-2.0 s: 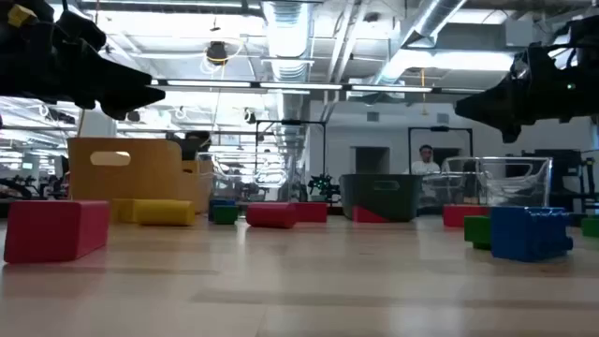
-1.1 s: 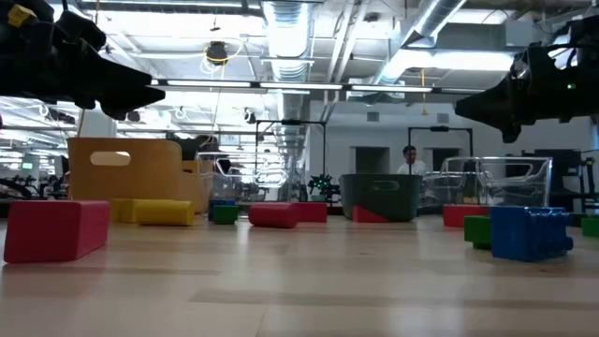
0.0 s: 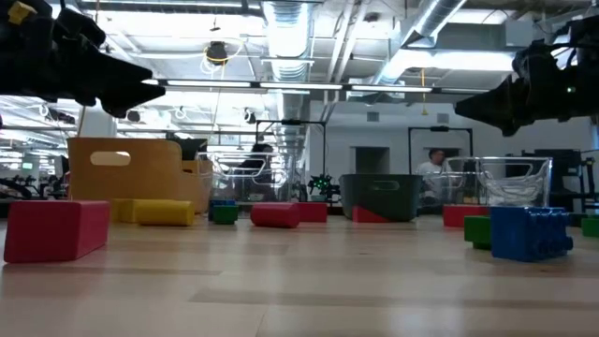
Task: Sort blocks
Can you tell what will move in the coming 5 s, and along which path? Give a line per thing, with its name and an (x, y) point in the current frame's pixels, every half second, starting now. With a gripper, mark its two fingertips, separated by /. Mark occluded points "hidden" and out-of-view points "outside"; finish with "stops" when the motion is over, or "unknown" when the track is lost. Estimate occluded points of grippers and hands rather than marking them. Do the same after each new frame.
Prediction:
blue studded brick: (531, 233) (531, 233) (531, 233) (531, 233) (531, 233) (531, 233) (531, 233) (531, 233) (520, 230) (485, 164) (452, 87)
green studded brick: (506, 232) (506, 232) (506, 232) (506, 232) (506, 232) (506, 232) (506, 232) (509, 232) (505, 231) (489, 229) (489, 229)
robot's left gripper: (164, 103)/(153, 90) (163, 108)/(153, 87) (162, 113)/(153, 89) (164, 113)/(158, 91) (165, 127)/(159, 109) (166, 127)/(160, 114) (166, 124)/(161, 112) (166, 119)/(159, 108) stops
robot's right gripper: (456, 107)/(456, 112) (456, 97)/(455, 105) (471, 69)/(464, 80) (462, 58)/(454, 67) (448, 128)/(426, 136) (482, 148)/(443, 151) (563, 212)/(477, 194) (559, 242)/(486, 220) (523, 236)/(499, 229) (478, 165)/(459, 162) (441, 87)/(442, 85)

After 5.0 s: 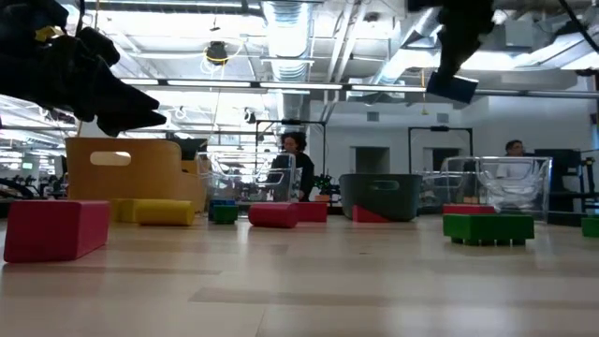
blue studded brick: (452, 87) (475, 139) hidden hidden hidden hidden hidden hidden hidden hidden hidden
green studded brick: (489, 229) (489, 229) (489, 229) (489, 229) (489, 229) (489, 229) (489, 229) (466, 220) (368, 171) (358, 124) hidden
robot's right gripper: (441, 87)/(442, 85) (463, 140)/(467, 138) (466, 147)/(476, 144) (447, 90)/(451, 93) (557, 92)/(524, 97) (478, 146)/(455, 142) (498, 232)/(469, 217) (482, 244)/(467, 236) (332, 176)/(334, 177) (354, 131)/(361, 131) (370, 170)/(377, 169)

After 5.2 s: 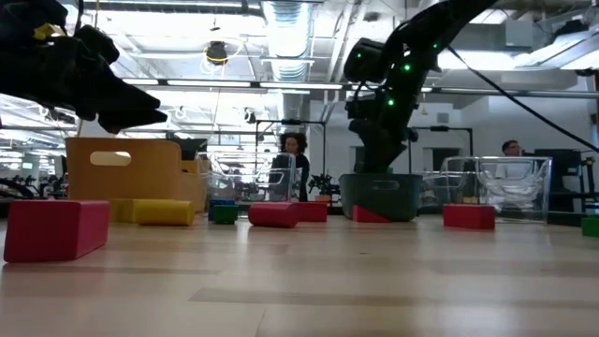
robot's left gripper: (166, 118)/(160, 106) (169, 111)/(165, 102) (167, 118)/(163, 106) (164, 124)/(159, 114) (163, 127)/(158, 116) stops
robot's right gripper: (367, 176)/(376, 174) (369, 126)/(380, 128) (422, 81)/(419, 93) (512, 167)/(513, 163) outside outside outside outside outside outside outside

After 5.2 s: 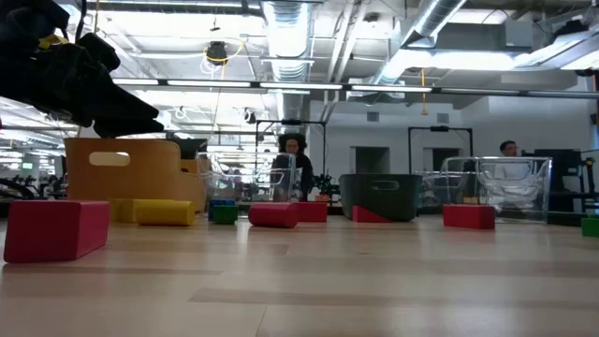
small green brick: hidden hidden (575, 112) (460, 115) (387, 159) hidden hidden hidden hidden hidden hidden
robot's left gripper: (162, 129)/(157, 117) (162, 129)/(157, 116) (162, 129)/(158, 115) (163, 127)/(159, 113) (162, 128)/(158, 115) (162, 129)/(159, 118) (162, 130)/(158, 119) (163, 127)/(159, 115) (161, 118)/(152, 107) (156, 119)/(142, 108) (153, 127)/(139, 118)
robot's right gripper: outside outside (566, 111)/(559, 108) (447, 117)/(451, 115) (381, 157)/(387, 156) (366, 181)/(376, 180) (362, 102)/(373, 106) (383, 104)/(393, 110) (383, 72)/(396, 87) (369, 96)/(385, 109) (374, 85)/(394, 93)

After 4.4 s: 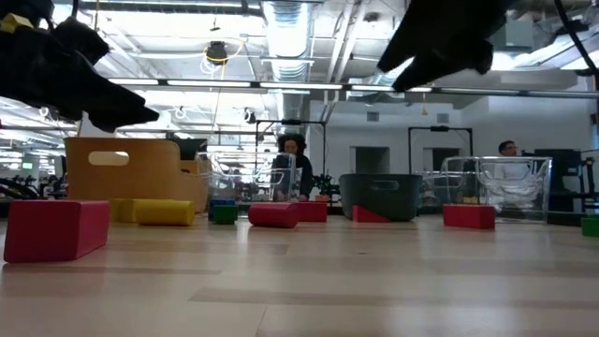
red rectangular block: (57, 231) (57, 231) (57, 231) (57, 231) (61, 230) (85, 225) (165, 172) (233, 85) hidden hidden hidden
robot's left gripper: (157, 117)/(144, 106) (154, 126)/(140, 116) (125, 133)/(89, 122) (119, 127)/(47, 115) (104, 199)/outside (108, 232)/(60, 239) (205, 148)/(184, 158) (246, 87)/(243, 97) (184, 96)/(190, 102) (148, 146)/(155, 150) (143, 156)/(154, 162)
robot's right gripper: (377, 75)/(392, 93) (370, 83)/(389, 91) (339, 82)/(359, 91) (344, 108)/(368, 111) (357, 113)/(380, 114) (386, 48)/(406, 57) (375, 45)/(397, 64) (341, 54)/(365, 70) (367, 61)/(390, 69) (348, 76)/(366, 77) (346, 78)/(363, 78)

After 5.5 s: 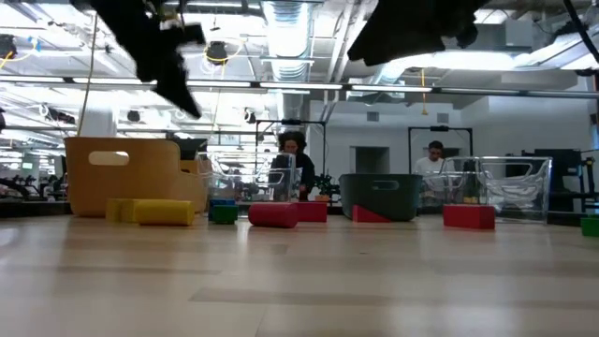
red cylinder block: (273, 215) (273, 215) (273, 215) (267, 215) (262, 215) (228, 187) (195, 158) (168, 136) hidden hidden hidden
robot's left gripper: (204, 112)/(203, 115) (243, 144)/(222, 150) (279, 180)/(261, 184) (280, 220)/(262, 227) (267, 230)/(255, 235) (270, 169)/(263, 173) (201, 96)/(203, 98) (162, 154)/(166, 156) (169, 150)/(178, 153) (240, 108)/(236, 111) (301, 130)/(287, 137)
robot's right gripper: (351, 55)/(367, 60) (358, 49)/(374, 57) (357, 54)/(373, 61) (357, 57)/(373, 63) (356, 56)/(372, 62) (352, 56)/(368, 62) (354, 42)/(371, 51) (347, 47)/(364, 53) (343, 58)/(359, 63) (357, 15)/(373, 23) (429, 47)/(442, 50)

